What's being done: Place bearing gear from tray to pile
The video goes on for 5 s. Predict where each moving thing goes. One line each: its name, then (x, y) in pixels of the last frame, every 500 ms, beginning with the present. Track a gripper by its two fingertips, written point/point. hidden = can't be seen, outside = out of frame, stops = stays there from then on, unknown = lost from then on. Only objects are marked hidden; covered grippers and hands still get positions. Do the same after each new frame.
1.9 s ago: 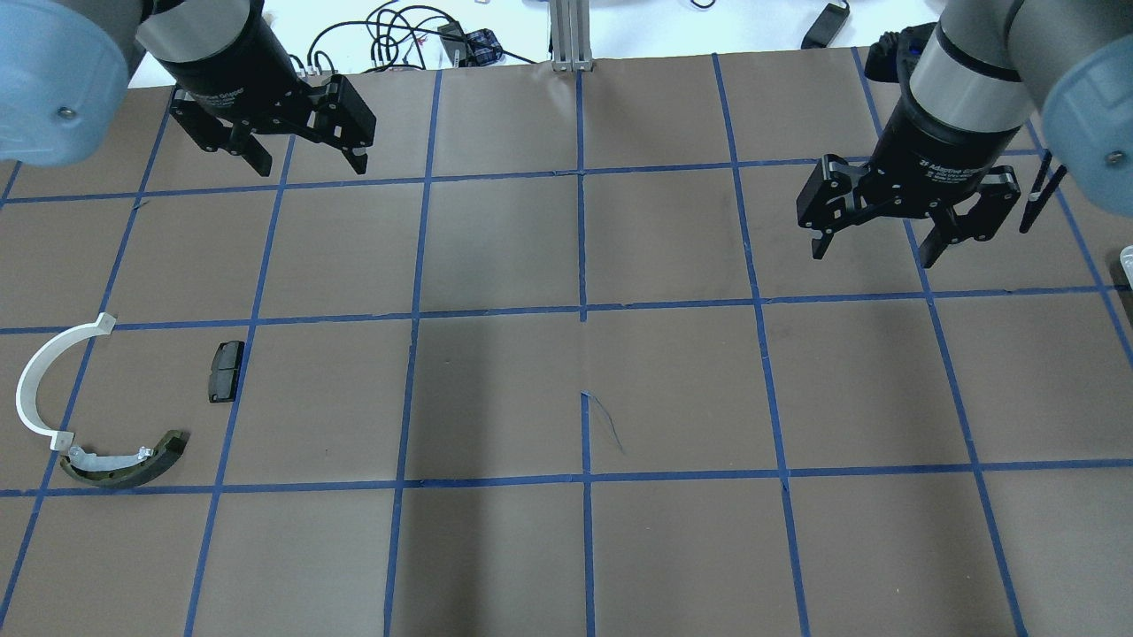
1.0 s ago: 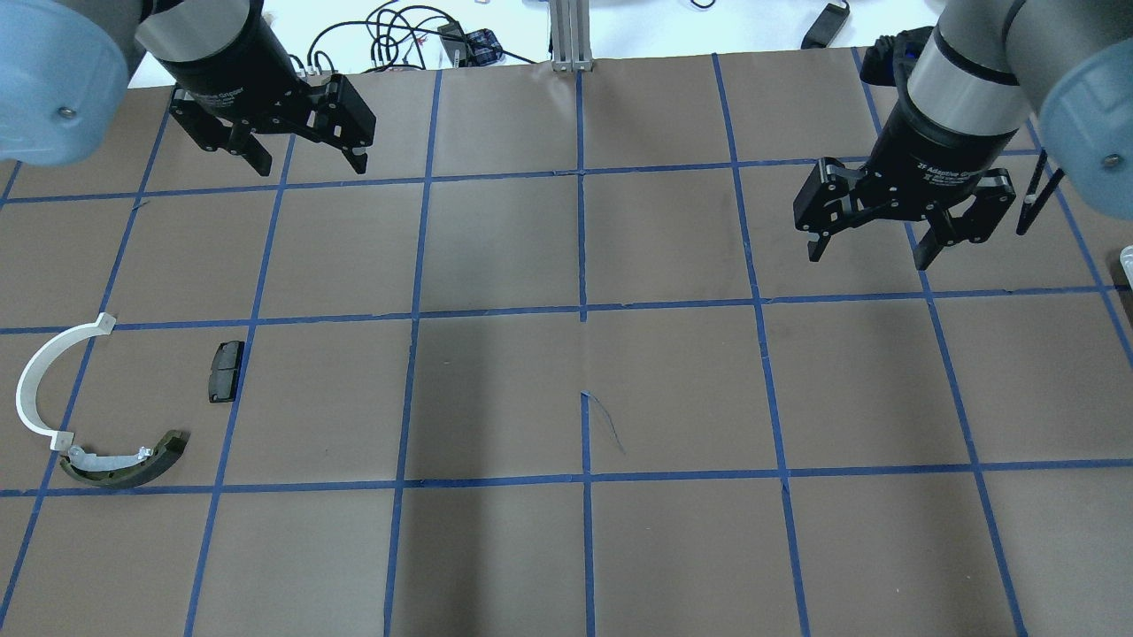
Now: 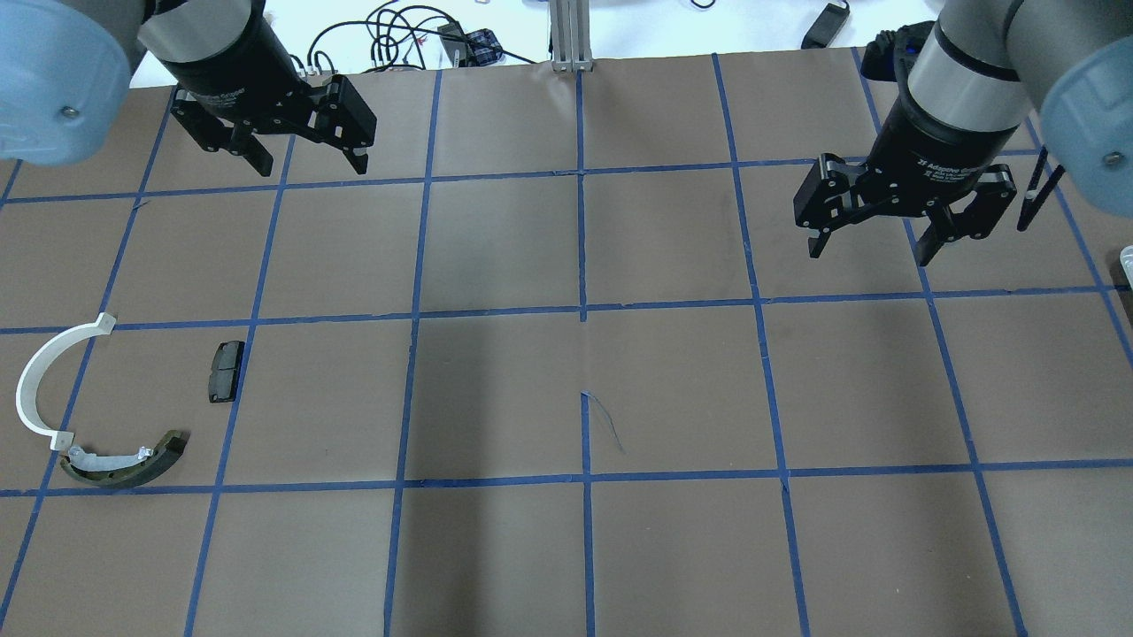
robot's right gripper: (819, 252)/(918, 260) (882, 241)/(982, 247) (1065, 244)/outside outside outside outside outside outside outside outside outside

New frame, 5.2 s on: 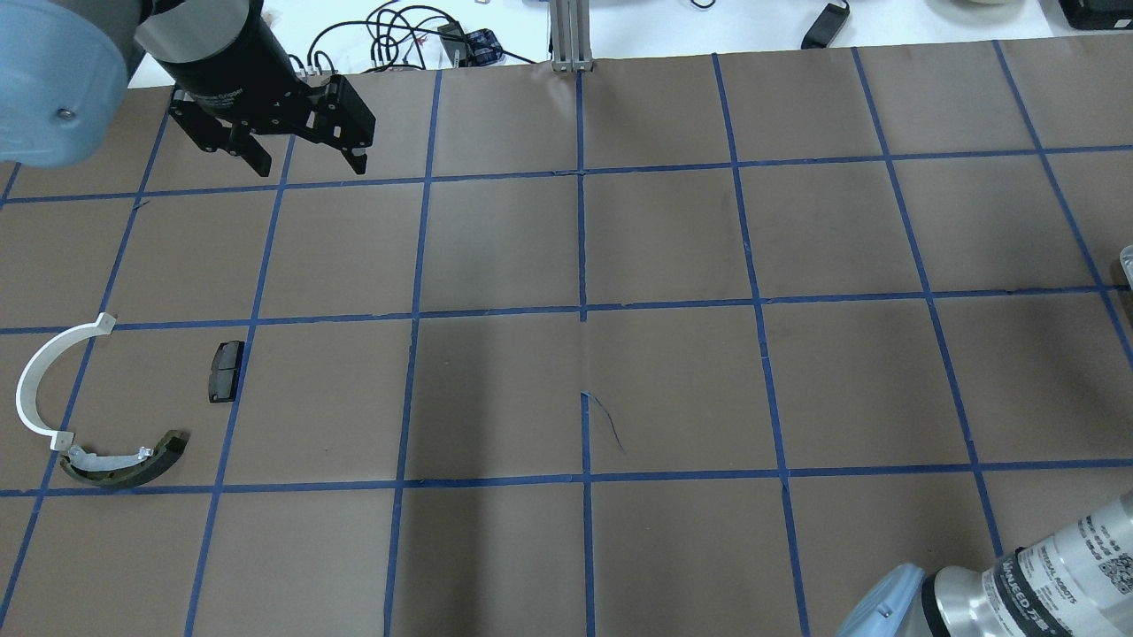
small black bearing gear: hidden hidden (1050, 207) (824, 202) (711, 232) (643, 272) (600, 318) (565, 356) stops
robot's left gripper: (272, 169)/(359, 166) (268, 168)/(356, 165) (269, 169)/(357, 166) (270, 169)/(358, 166) (270, 169)/(358, 166) (270, 169)/(358, 166) (271, 170)/(358, 167) (275, 173)/(362, 169) (336, 233)/(418, 225) (459, 326)/(529, 314) (510, 367)/(573, 356)
robot's right gripper: outside outside (1060, 202)/(1079, 203) (817, 197)/(835, 201) (665, 242)/(682, 245) (599, 297)/(615, 301) (567, 342)/(583, 345) (561, 328)/(607, 337) (675, 254)/(740, 268) (829, 230)/(900, 238) (974, 238)/(1048, 236)

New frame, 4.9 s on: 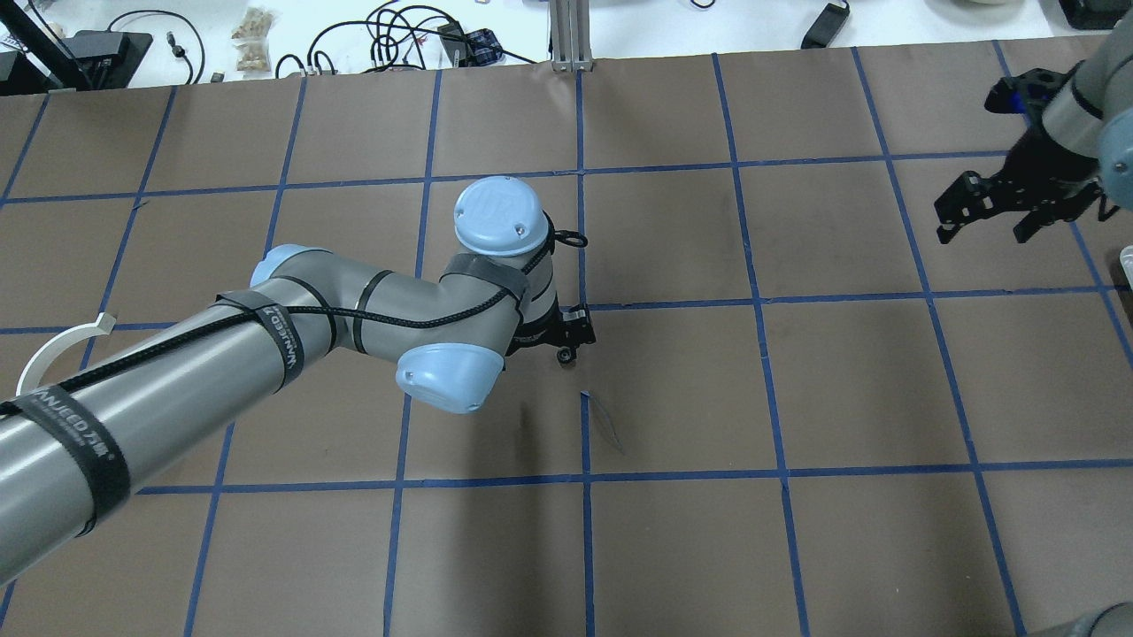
small black bearing gear: (565, 356) (565, 356) (568, 357) hidden hidden hidden hidden hidden (177, 368) stops
robot's left gripper: (505, 363)/(569, 352) (525, 372)/(586, 363) (529, 364)/(574, 359) (539, 356)/(559, 354) (526, 318)/(547, 315) (379, 294)/(401, 291) (210, 320)/(231, 319) (157, 363)/(177, 363) (137, 348)/(185, 348) (175, 282)/(245, 282) (260, 178)/(345, 179)
robot's right gripper: (952, 235)/(1026, 234) (1083, 264)/outside outside outside outside outside outside outside outside outside outside

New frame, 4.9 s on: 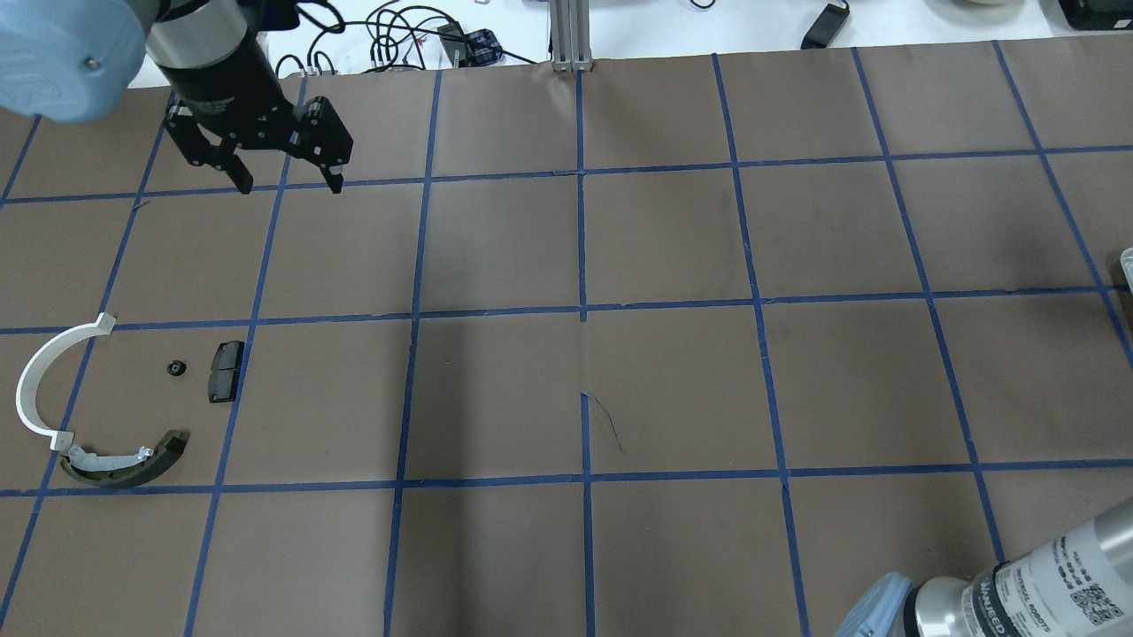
small black bearing gear: hidden (1022, 234) (879, 235) (717, 264) (609, 318) (555, 354) (545, 366) stops
robot's left gripper: (251, 190)/(333, 189) (276, 155)/(365, 159) (276, 155)/(365, 158) (271, 156)/(361, 160) (269, 155)/(359, 160) (268, 154)/(358, 159) (265, 154)/(355, 158) (264, 154)/(355, 158) (314, 180)/(401, 178) (453, 269)/(527, 262) (507, 365)/(572, 360)
robot's right gripper: outside (1101, 252)/(1119, 251) (879, 225)/(897, 228) (673, 260)/(691, 264) (582, 320)/(599, 324) (546, 359)/(562, 363) (544, 347)/(578, 354) (641, 262)/(709, 276) (804, 246)/(889, 249) (835, 229)/(930, 231) (810, 233)/(902, 237)

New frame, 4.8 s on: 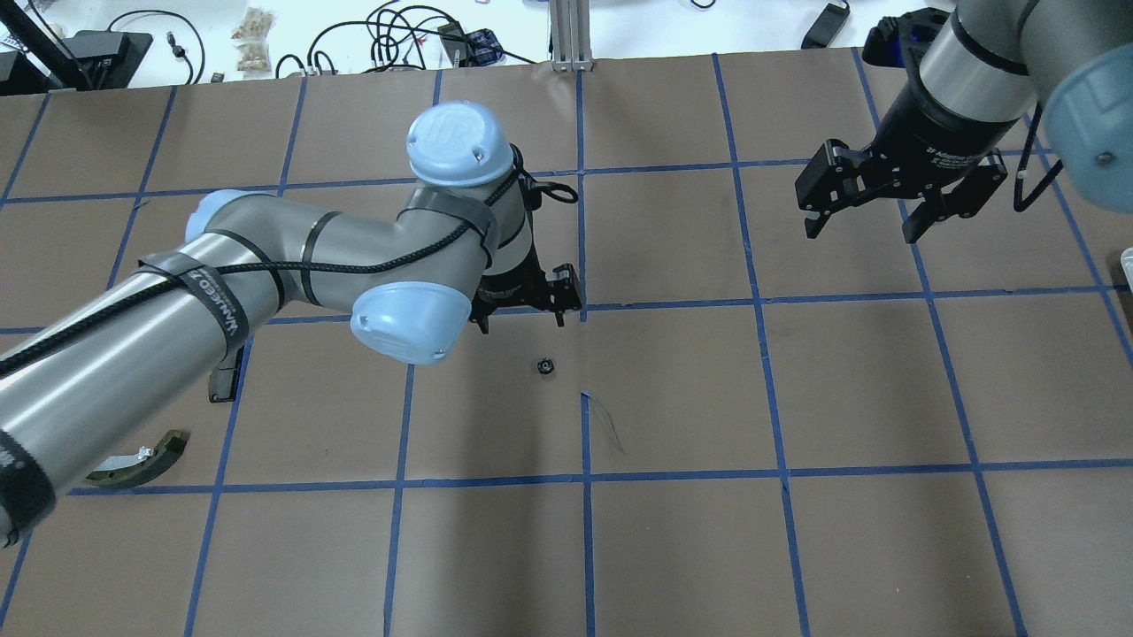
small black bearing gear: (545, 366) (545, 366) (548, 368) (551, 370) (548, 368) (529, 348) (451, 331) (267, 301) (204, 331) (133, 365) (142, 368)
robot's left gripper: (492, 334)/(559, 327) (516, 376)/(579, 372) (519, 374)/(581, 370) (536, 377)/(566, 375) (544, 372)/(559, 371) (521, 349)/(536, 348) (394, 307)/(408, 305) (217, 313)/(232, 312) (127, 355)/(141, 356) (127, 368)/(141, 369) (112, 349)/(151, 350)
robot's right gripper: (812, 230)/(904, 235) (826, 233)/(921, 235) (831, 237)/(927, 240) (817, 244)/(913, 249) (803, 248)/(899, 254) (787, 250)/(883, 253) (794, 244)/(891, 247) (797, 245)/(896, 248) (795, 246)/(893, 249) (779, 245)/(875, 249) (786, 256)/(883, 258)

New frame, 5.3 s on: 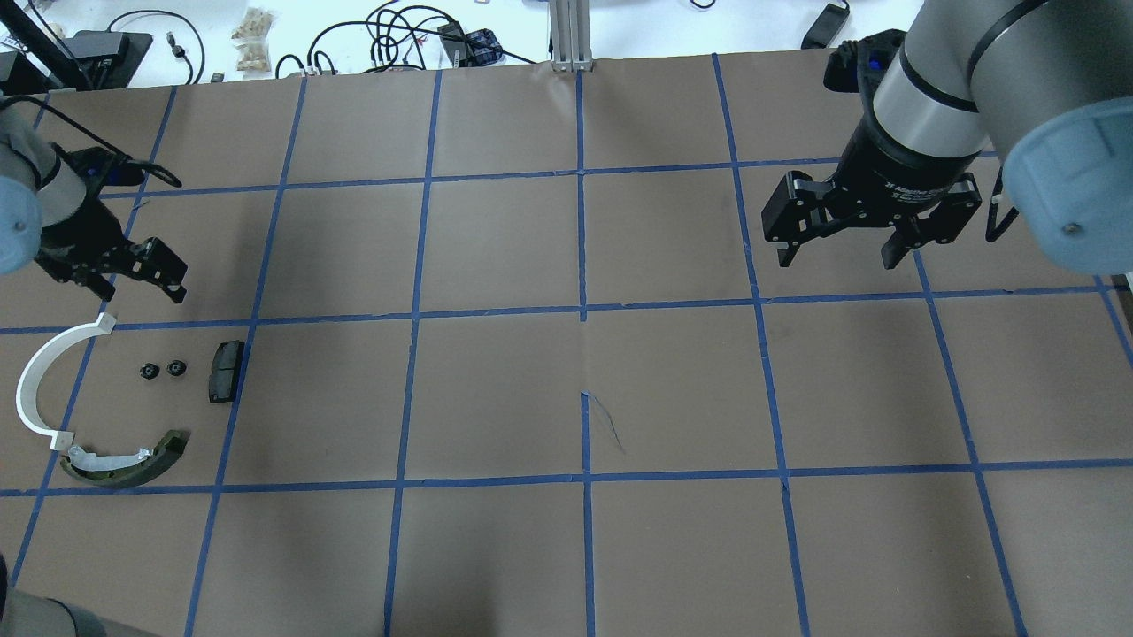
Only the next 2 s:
robot's left gripper: (110, 299)/(176, 301) (154, 213)/(232, 210) (171, 184)/(264, 171) (227, 178)/(322, 167) (266, 199)/(359, 192)

